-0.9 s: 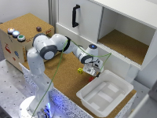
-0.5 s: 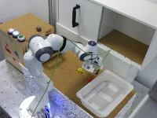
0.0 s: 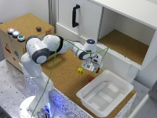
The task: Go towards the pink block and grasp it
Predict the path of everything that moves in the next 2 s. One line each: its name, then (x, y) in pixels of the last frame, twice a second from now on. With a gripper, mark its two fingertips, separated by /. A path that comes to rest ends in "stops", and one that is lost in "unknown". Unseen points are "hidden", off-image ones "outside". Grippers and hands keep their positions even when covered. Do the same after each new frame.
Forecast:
gripper: (92, 67)/(92, 67) (91, 73)/(90, 72) (94, 76)/(86, 74) (93, 76)/(84, 73) (94, 77)/(85, 75)

